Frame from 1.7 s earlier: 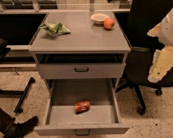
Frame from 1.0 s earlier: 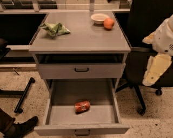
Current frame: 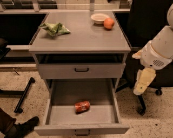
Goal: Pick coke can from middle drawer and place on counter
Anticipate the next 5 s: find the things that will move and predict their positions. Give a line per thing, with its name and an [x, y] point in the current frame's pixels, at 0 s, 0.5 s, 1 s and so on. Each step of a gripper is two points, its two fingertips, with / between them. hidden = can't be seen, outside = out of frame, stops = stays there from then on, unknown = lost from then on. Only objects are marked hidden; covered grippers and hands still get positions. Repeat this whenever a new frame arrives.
robot gripper: [132, 56]/[136, 94] [125, 61]/[128, 97] [118, 66]/[120, 100] [111, 71]/[113, 103] [104, 78]/[106, 107] [99, 83]/[101, 110] [98, 84]/[100, 111] [98, 88]/[100, 112] [97, 90]/[98, 113] [94, 91]/[96, 113] [90, 91]/[91, 112]

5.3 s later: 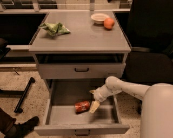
red coke can: [82, 107] [82, 107] [82, 107] [82, 107] [82, 107] [81, 107] [81, 107] [84, 104] [88, 101] [87, 97] [84, 88]
robot gripper: [89, 91]/[91, 112] [87, 92]/[89, 113] [84, 93]/[87, 115] [82, 95]/[85, 116] [80, 98]/[83, 114] [80, 102]/[81, 112] [80, 102]/[81, 111] [83, 98]/[84, 108] [86, 94]/[87, 105] [86, 91]/[87, 102] [82, 81]/[84, 93]

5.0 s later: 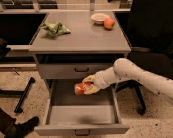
red coke can: [84, 88] [82, 80] [82, 78] [81, 65] [79, 53] [80, 47] [80, 42] [83, 36] [86, 38] [84, 38] [84, 37]
robot gripper: [82, 81]/[84, 93] [80, 72]/[83, 85] [80, 70]/[82, 83] [79, 57]/[82, 71] [78, 44]/[81, 58] [78, 39]/[81, 53] [78, 33]/[81, 48] [81, 28]/[84, 42] [84, 30]/[86, 43] [83, 31]/[83, 44] [84, 29]/[83, 42]

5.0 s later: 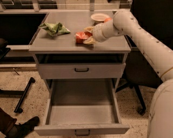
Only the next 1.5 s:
robot gripper: [84, 29]/[83, 42] [84, 29]/[83, 43] [85, 25]/[83, 45] [86, 21]/[84, 48]

